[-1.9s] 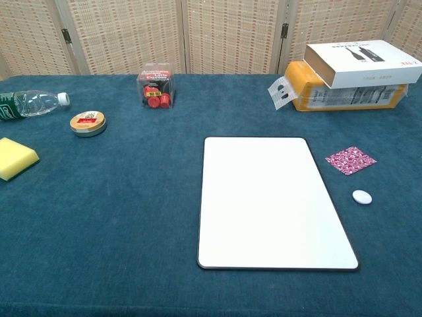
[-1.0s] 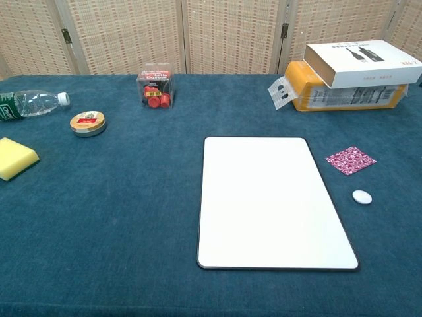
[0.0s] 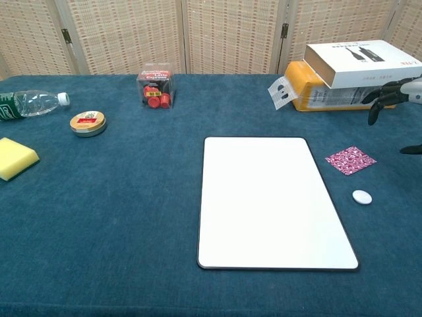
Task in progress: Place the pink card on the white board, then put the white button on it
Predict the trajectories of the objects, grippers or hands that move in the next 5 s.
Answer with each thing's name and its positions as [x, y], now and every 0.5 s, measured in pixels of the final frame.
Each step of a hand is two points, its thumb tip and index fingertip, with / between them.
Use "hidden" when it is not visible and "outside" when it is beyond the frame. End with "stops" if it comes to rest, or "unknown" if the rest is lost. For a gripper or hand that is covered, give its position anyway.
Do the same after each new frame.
pink patterned card: [351, 160] [351, 160] [351, 160] [351, 160] [349, 159] [348, 160] [346, 150] [320, 148] [282, 159] [277, 168] [277, 168]
robot hand: [402, 151]/[371, 123] [382, 160]/[353, 134] [366, 164]/[339, 140] [364, 169]/[338, 146] [360, 170]/[334, 149] [358, 170]/[333, 151] [356, 161]/[331, 141] [331, 159]/[307, 138] [293, 170]/[270, 150] [295, 171]/[253, 126] [371, 178]/[335, 151]

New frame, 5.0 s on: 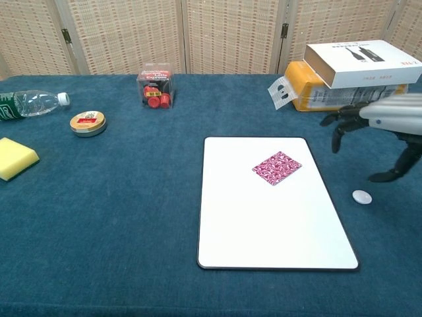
white round button: [362, 197] [362, 197] [362, 197] [362, 197] [362, 197] [356, 193] [327, 176] [300, 164] [283, 161] [279, 161] [278, 162]
robot hand: [371, 178]/[335, 151] [377, 195]/[346, 171] [380, 205]/[352, 184] [375, 206]/[349, 185] [370, 206]/[348, 187] [364, 202]/[350, 188] [334, 184]/[321, 169] [305, 171]/[293, 157] [287, 168]/[276, 155] [290, 162]/[261, 131] [334, 145]/[296, 89]

